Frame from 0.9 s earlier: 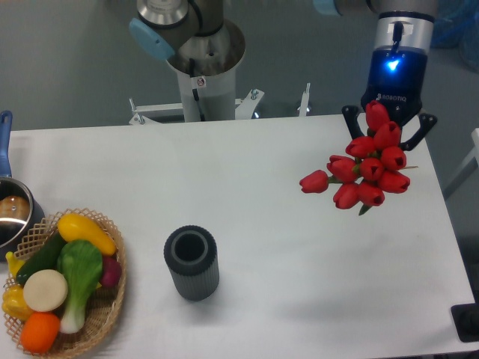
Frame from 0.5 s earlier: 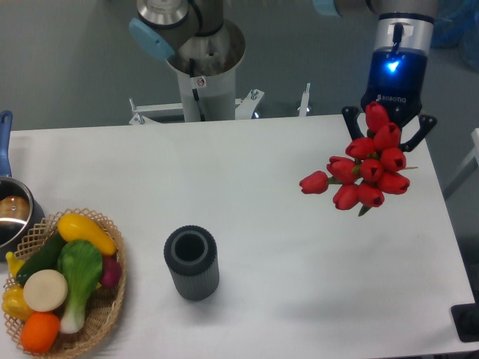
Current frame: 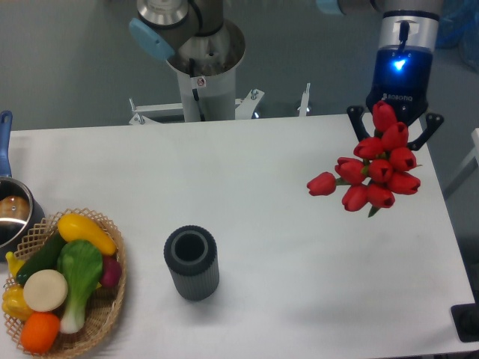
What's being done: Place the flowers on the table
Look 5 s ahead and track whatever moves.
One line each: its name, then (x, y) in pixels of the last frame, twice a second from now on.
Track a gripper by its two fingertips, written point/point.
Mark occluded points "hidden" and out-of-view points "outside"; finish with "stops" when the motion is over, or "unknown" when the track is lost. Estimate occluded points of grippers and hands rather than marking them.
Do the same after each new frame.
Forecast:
red tulip bouquet: (375, 168) (366, 188) (325, 219) (298, 226) (286, 231) (283, 233) (280, 235) (279, 236) (285, 243) stops
gripper: (389, 184)/(371, 181) (390, 192)/(372, 189) (342, 226)/(328, 221) (312, 228)/(300, 222) (299, 235)/(288, 228) (296, 236)/(286, 229) (291, 239)/(280, 231) (290, 241)/(279, 233) (299, 247)/(275, 230) (313, 247)/(281, 226) (340, 233)/(301, 216)

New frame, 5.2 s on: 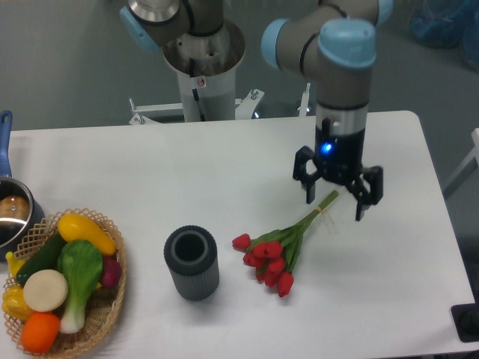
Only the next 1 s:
gripper: (356, 222)/(314, 207) (392, 187)/(342, 179) (403, 143)/(351, 137)

